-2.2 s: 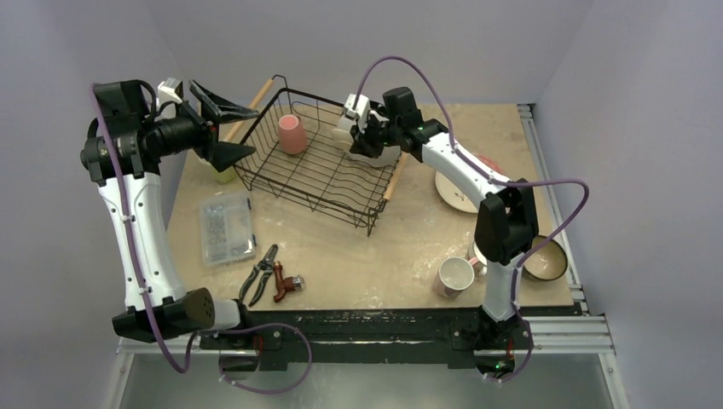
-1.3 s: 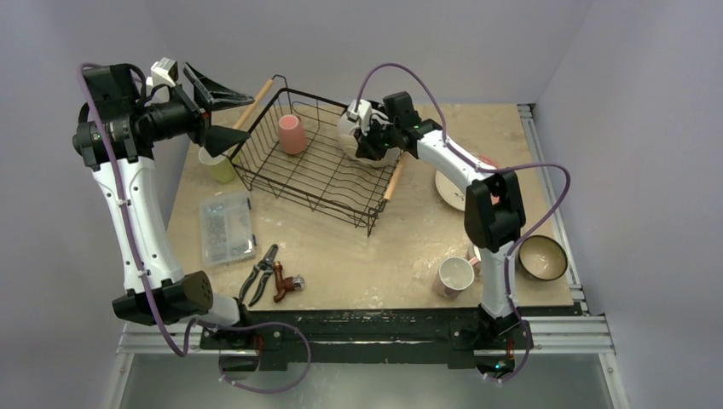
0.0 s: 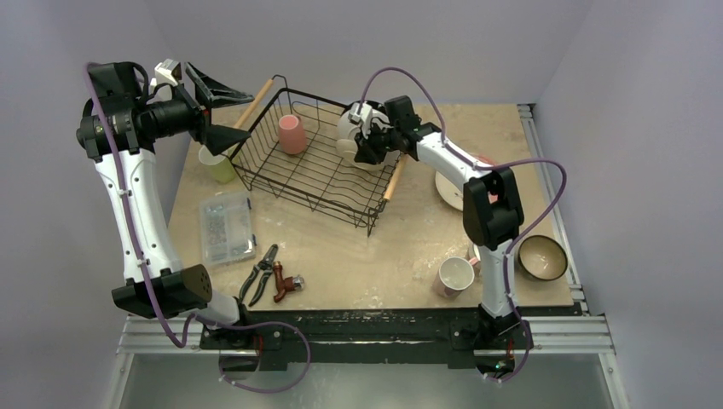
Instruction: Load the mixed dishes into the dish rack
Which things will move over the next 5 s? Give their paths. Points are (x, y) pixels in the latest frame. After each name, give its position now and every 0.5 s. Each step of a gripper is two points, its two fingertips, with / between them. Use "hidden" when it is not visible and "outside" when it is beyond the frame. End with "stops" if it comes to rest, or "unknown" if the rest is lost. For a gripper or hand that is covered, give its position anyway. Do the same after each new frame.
robot's left gripper: (249, 131)/(252, 97) (249, 131)/(252, 97) (248, 129)/(250, 96) (248, 131)/(251, 97) (250, 138)/(252, 105) (259, 143)/(265, 112) (255, 161)/(276, 141) (256, 180)/(282, 177) (269, 149)/(294, 136) (274, 144)/(297, 130) (274, 143)/(297, 129)
robot's right gripper: (355, 161)/(356, 158) (356, 162)/(362, 153) (357, 148)/(367, 137) (365, 142)/(374, 133) (367, 134)/(380, 123) (366, 114)/(396, 96) (429, 125)/(465, 127) (486, 156)/(511, 179) (477, 186)/(495, 210) (472, 191)/(486, 213) (472, 195)/(480, 212)

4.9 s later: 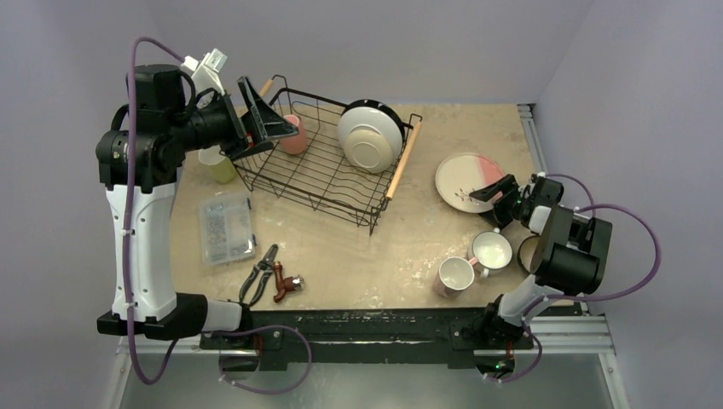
pink and cream plate with twig pattern: (471, 183) (470, 183) (468, 181) (470, 177) (472, 172) (472, 161) (466, 116) (459, 71) (396, 78) (347, 102) (337, 108)
robot's left gripper: (274, 143)/(297, 129) (275, 141)/(297, 126) (276, 141)/(298, 126) (276, 140)/(298, 125) (277, 141)/(298, 126) (277, 141)/(298, 126) (277, 141)/(299, 126) (279, 142)/(300, 125) (287, 152)/(303, 132) (287, 133)/(297, 112) (299, 130)/(308, 108)
robot's right gripper: (471, 194)/(480, 212) (478, 204)/(481, 211) (478, 204)/(479, 208) (478, 206)/(479, 209) (482, 195)/(483, 199) (485, 185)/(486, 189) (497, 158)/(497, 162) (495, 103)/(495, 107) (413, 98)/(413, 101) (382, 118)/(382, 122) (375, 123)/(375, 127)

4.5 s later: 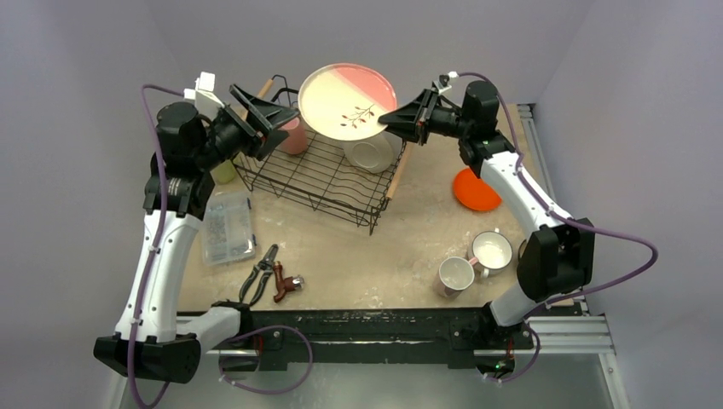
pink and cream plate with twig pattern: (347, 102) (337, 108) (330, 115) (329, 129) (329, 152) (327, 162) (326, 164) (343, 159) (356, 147) (355, 150) (354, 154)
robot's left gripper: (287, 132)/(297, 111) (301, 129)/(309, 108) (310, 121)/(311, 119) (306, 140)/(307, 136) (306, 163)/(307, 158) (308, 166)/(309, 161) (307, 167)/(308, 161) (298, 171)/(308, 128) (261, 157)/(284, 131) (246, 150)/(275, 141) (250, 143)/(280, 137)
robot's right gripper: (381, 120)/(381, 123) (374, 124)/(374, 127) (368, 129)/(368, 133) (367, 126)/(377, 140) (376, 149)/(398, 127) (323, 184)/(331, 151) (329, 172)/(330, 167) (343, 169)/(345, 164) (356, 143)/(358, 138) (349, 149)/(351, 146) (349, 151)/(351, 147)

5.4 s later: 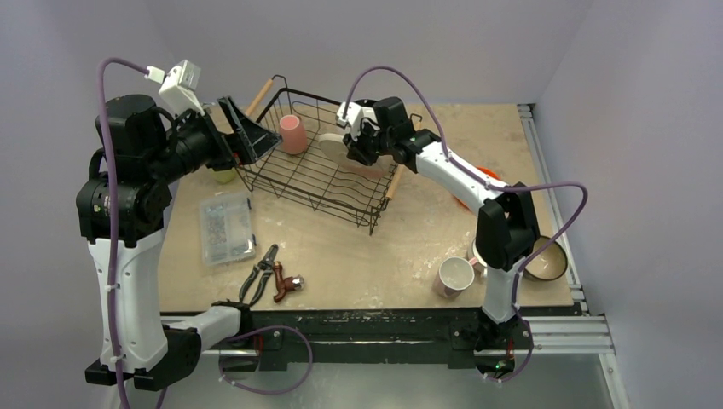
pink and cream plate with twig pattern: (354, 156) (356, 156) (358, 156) (361, 150) stops
robot's left gripper: (250, 142)/(280, 136) (249, 140)/(280, 135) (251, 140)/(281, 134) (256, 137)/(285, 131) (256, 137)/(285, 130) (255, 141)/(283, 134) (257, 146)/(284, 137) (262, 149)/(287, 139) (261, 155)/(285, 146) (262, 155)/(286, 145) (264, 150)/(288, 138)
robot's right gripper: (349, 155)/(351, 151) (351, 155)/(353, 151) (351, 146)/(360, 133) (359, 126)/(372, 114) (361, 122)/(377, 109) (354, 125)/(371, 111) (393, 91)/(425, 82) (502, 136)/(527, 153) (495, 185)/(509, 201) (489, 192)/(499, 203) (490, 193)/(491, 195)

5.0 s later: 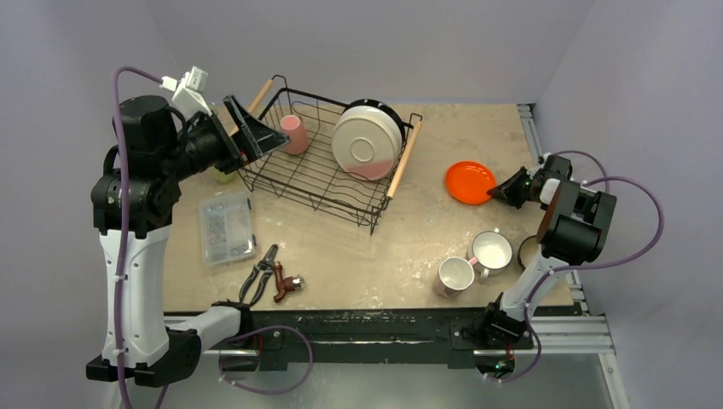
orange plate: (470, 183) (483, 138) (454, 96) (381, 85) (342, 114) (316, 135) (315, 142) (318, 157) (318, 162) (315, 155) (333, 136)
robot's left gripper: (264, 150)/(288, 138) (266, 147)/(290, 134) (268, 146)/(291, 133) (271, 150)/(293, 134) (275, 155)/(295, 136) (288, 153)/(298, 140) (294, 153)/(295, 152) (302, 169)/(303, 168) (301, 174)/(302, 172) (297, 181)/(303, 163) (245, 164)/(272, 138)
robot's right gripper: (490, 193)/(490, 194) (499, 163)/(500, 164) (495, 101)/(496, 103) (391, 97)/(392, 98) (358, 128)/(359, 129) (341, 133)/(341, 134) (340, 131)/(346, 132) (364, 155)/(377, 125) (324, 181)/(322, 150) (319, 170)/(319, 166) (340, 146)/(341, 142)

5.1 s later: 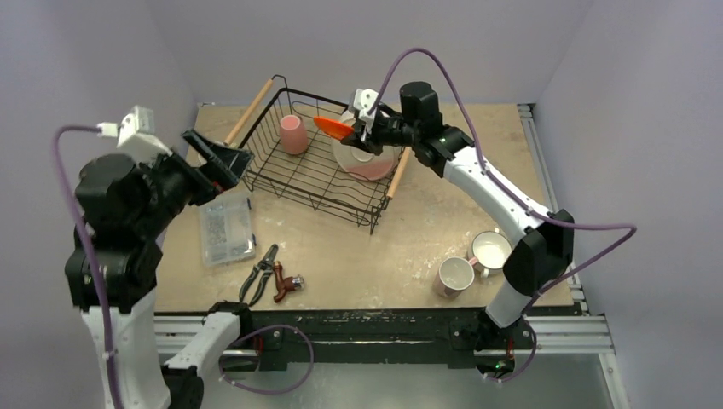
orange plate: (339, 130) (346, 158) (352, 165) (356, 169) (358, 166) (357, 170) stops
robot's left gripper: (223, 166)/(253, 150) (217, 148)/(254, 143) (227, 142)/(263, 139) (230, 140)/(266, 138) (228, 141)/(265, 140) (233, 151)/(263, 142) (241, 167)/(267, 153) (238, 186)/(258, 168) (267, 194)/(281, 174) (270, 194)/(283, 174) (278, 180)/(288, 157)
robot's right gripper: (341, 141)/(342, 137) (342, 163)/(343, 161) (348, 170)/(348, 168) (349, 176)/(353, 168) (359, 145)/(370, 132) (370, 113)/(400, 84) (338, 166)/(362, 141) (452, 129)/(488, 139) (455, 245)/(490, 257) (457, 268)/(475, 274) (462, 267)/(466, 268)

